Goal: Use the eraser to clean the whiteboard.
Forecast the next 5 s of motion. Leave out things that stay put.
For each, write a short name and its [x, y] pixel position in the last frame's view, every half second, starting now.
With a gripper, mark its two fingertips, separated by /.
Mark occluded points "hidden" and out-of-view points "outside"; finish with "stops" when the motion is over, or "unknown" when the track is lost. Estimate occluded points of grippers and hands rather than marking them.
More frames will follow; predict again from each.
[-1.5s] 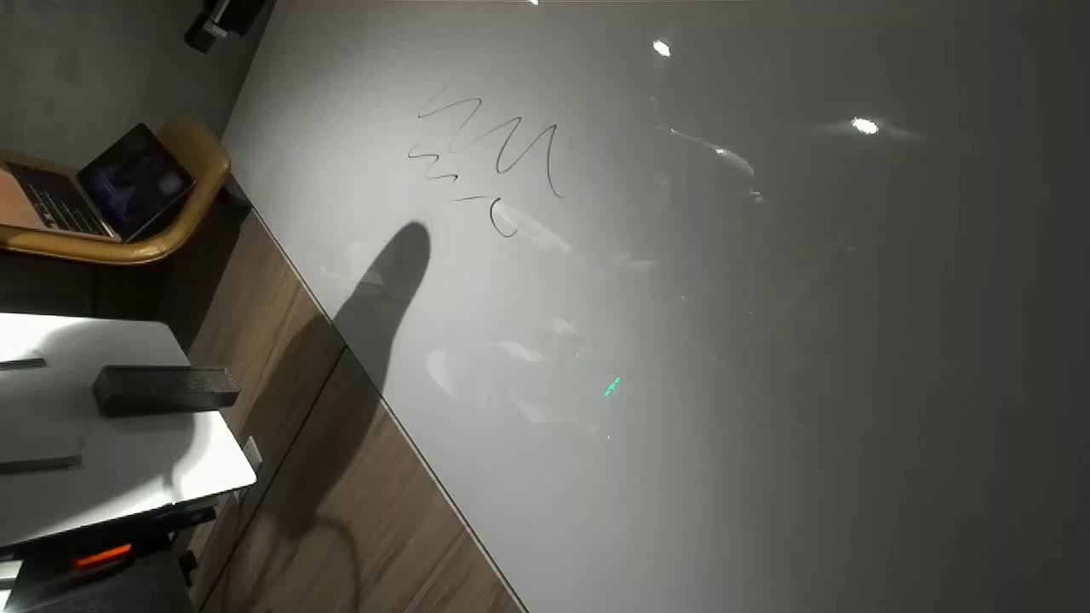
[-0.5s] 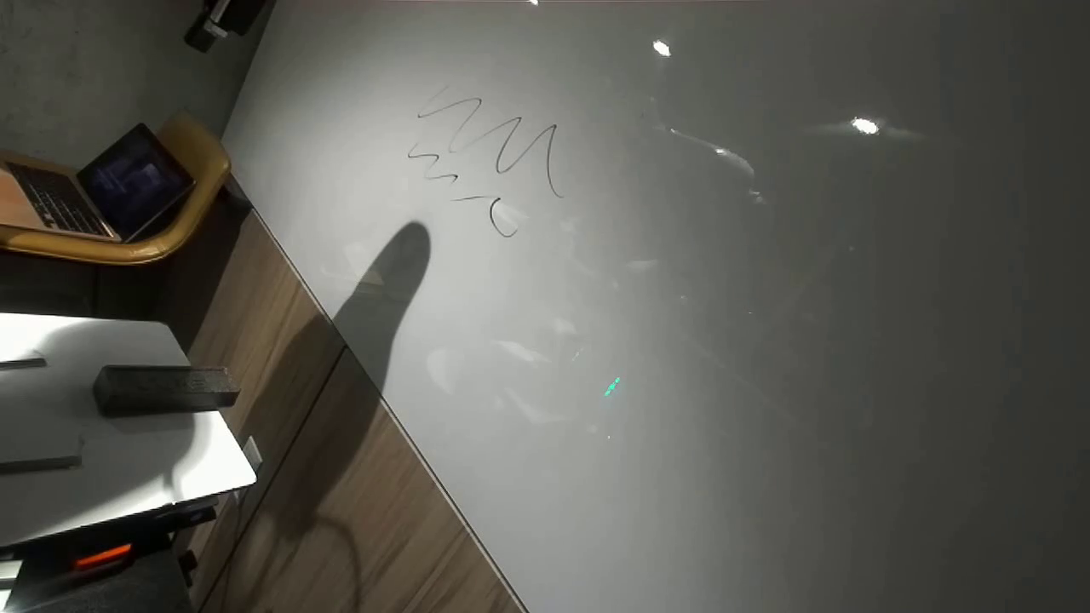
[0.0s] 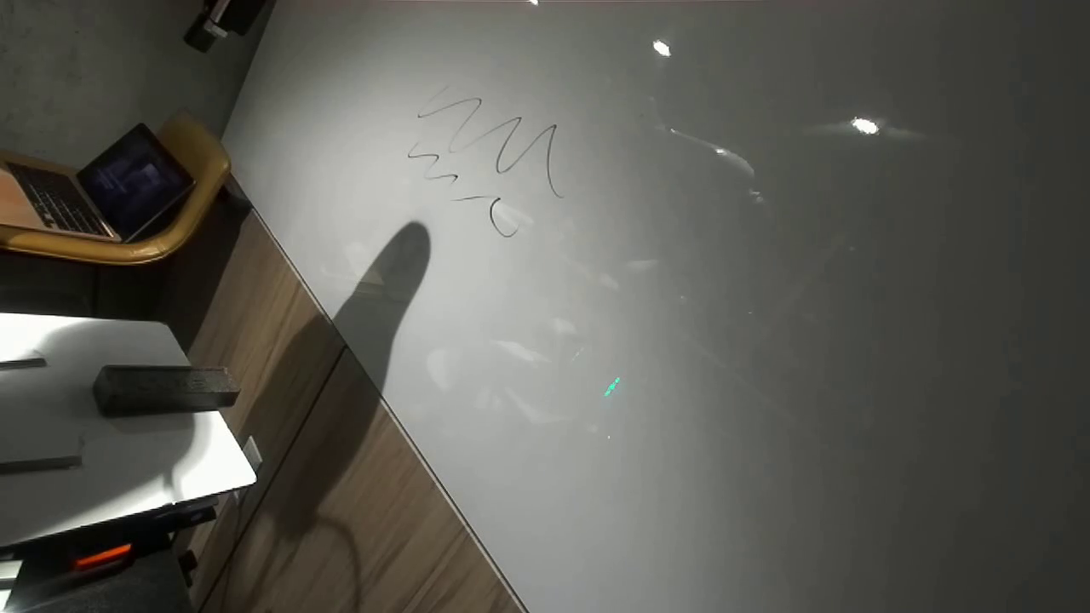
gripper: [194, 47]/outside [194, 47]/outside [194, 48]/outside [237, 107]/[193, 63] [308, 212]/[262, 175] [300, 298]/[263, 258] [248, 347]/[218, 303] [207, 350]/[180, 305] [177, 372]/[153, 326] [180, 383]/[154, 338] [187, 390]/[162, 344]

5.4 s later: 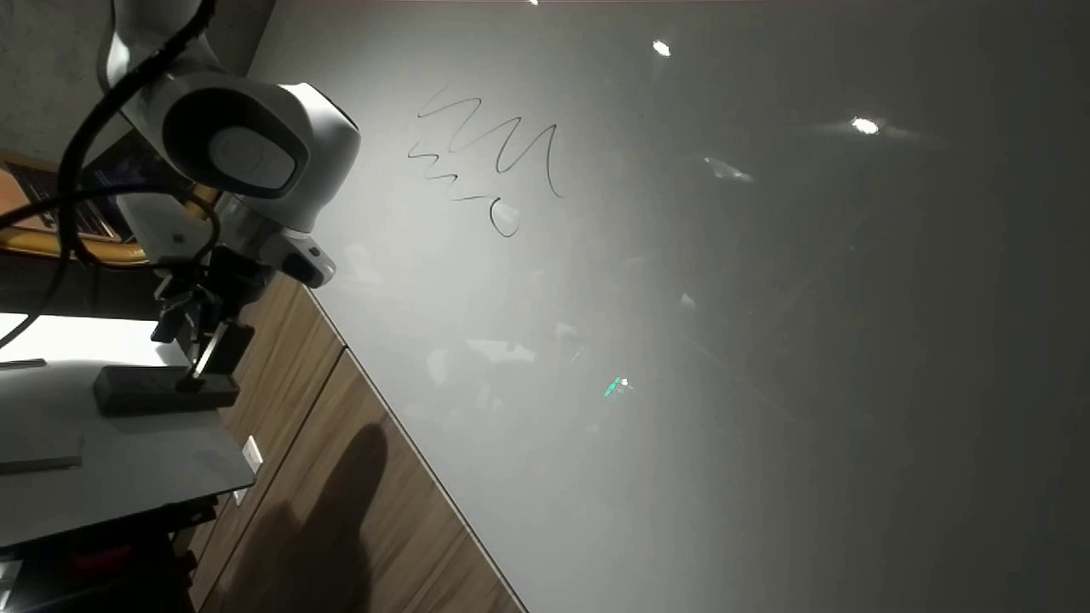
black whiteboard eraser: [163, 390] [166, 387] [181, 373] [218, 335] [344, 205] [443, 101] [434, 103] [425, 105] [429, 111] [480, 129] [573, 159]
gripper: [186, 391]/[161, 345] [179, 402]/[155, 357] [178, 391]/[164, 366] [220, 350]/[203, 327] [366, 204]/[341, 194] [465, 84]/[439, 81] [456, 90]/[433, 85] [437, 98]/[416, 93] [431, 107]/[410, 102] [477, 127]/[456, 123] [583, 155]/[557, 153]

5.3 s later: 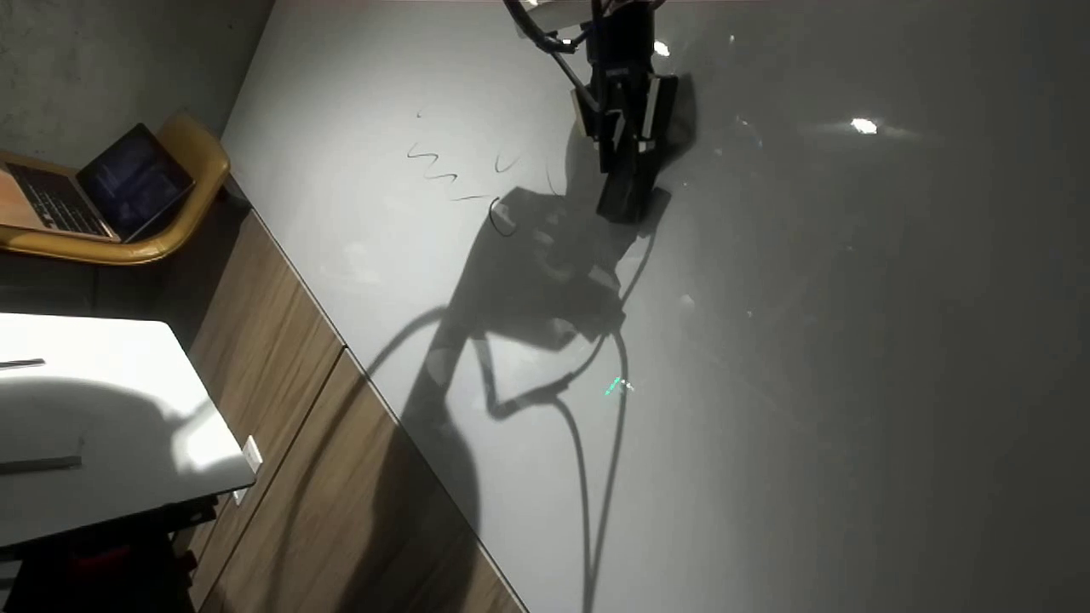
black whiteboard eraser: [632, 179] [585, 175] [545, 166] [522, 154] [483, 139] [441, 125] [416, 120] [406, 128] [421, 149] [472, 183] [539, 221]
gripper: [640, 173]/[611, 172] [585, 171]/[560, 168] [552, 163]/[528, 160] [533, 148]/[508, 146] [494, 138]/[470, 136] [443, 122]/[422, 118] [421, 117]/[400, 112] [410, 127]/[390, 121] [425, 150]/[405, 144] [475, 185]/[453, 180] [555, 223]/[531, 218]

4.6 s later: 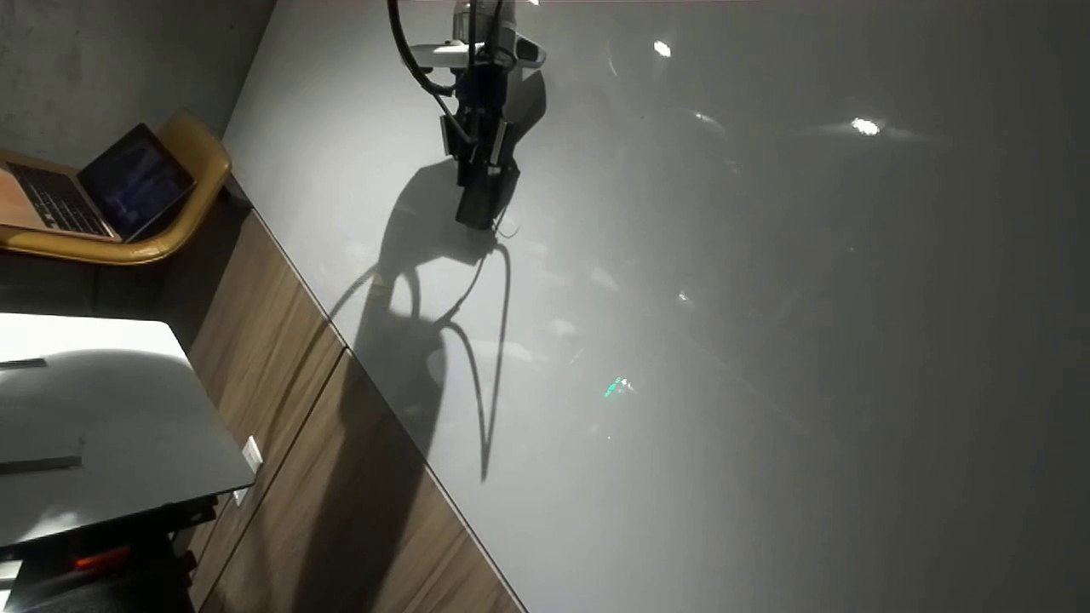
black whiteboard eraser: [484, 191] [552, 229] [517, 220] [476, 198] [424, 169] [340, 176] [237, 218] [149, 262] [61, 306] [63, 325] [91, 351]
gripper: [489, 192]/[467, 188] [562, 228]/[538, 224] [529, 229]/[506, 223] [480, 199]/[459, 194] [440, 162]/[418, 158] [350, 182]/[330, 173] [225, 226]/[207, 209] [91, 292]/[72, 266] [27, 327]/[9, 293] [68, 328]/[48, 294] [111, 348]/[88, 316]

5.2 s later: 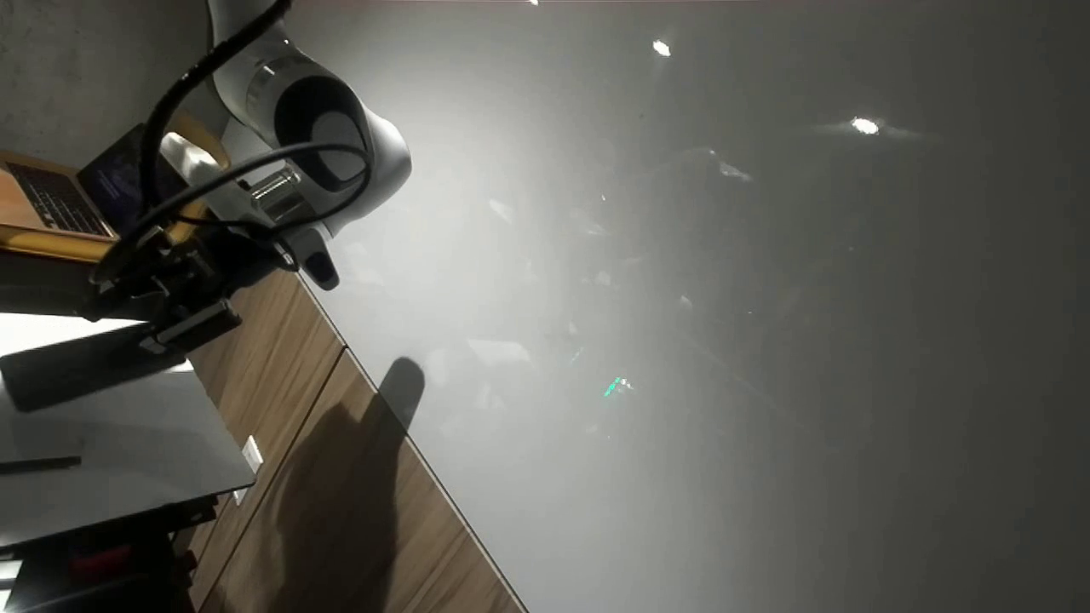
black whiteboard eraser: [92, 366] [89, 398] [89, 398] [89, 398] [89, 398] [89, 398] [89, 398] [90, 400] [93, 402] [98, 404] [149, 391]
gripper: [114, 362]/[85, 323] [153, 368]/[110, 313] [162, 347]/[119, 300] [201, 340]/[159, 300] [172, 370]/[137, 325] [141, 406]/[111, 356] [137, 411]/[115, 371] [143, 408]/[110, 357] [121, 421]/[89, 369] [114, 422]/[93, 391] [169, 405]/[144, 379]

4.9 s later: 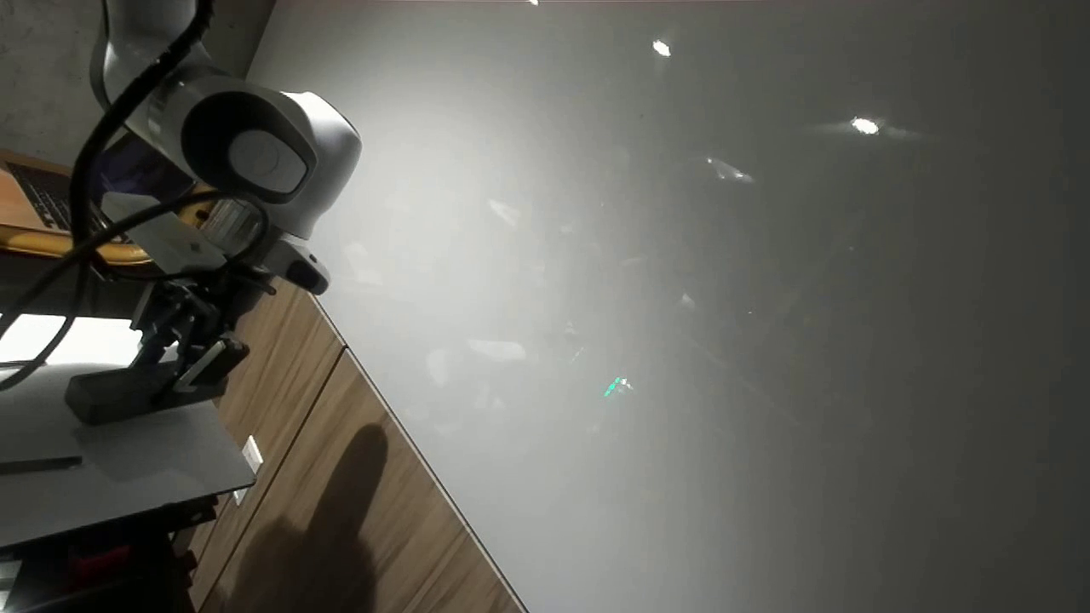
black whiteboard eraser: [145, 392] [175, 383] [199, 379] [176, 382] [177, 381] [186, 378] [185, 382] [179, 390] stops
gripper: [161, 407]/[136, 381] [191, 401]/[167, 375] [221, 391]/[196, 367] [193, 400]/[169, 376] [201, 394]/[177, 370] [207, 391]/[186, 369] [198, 397]/[180, 374] [199, 406]/[173, 367] [221, 368]/[190, 331] [237, 233]/[197, 203] [245, 168]/[201, 141]

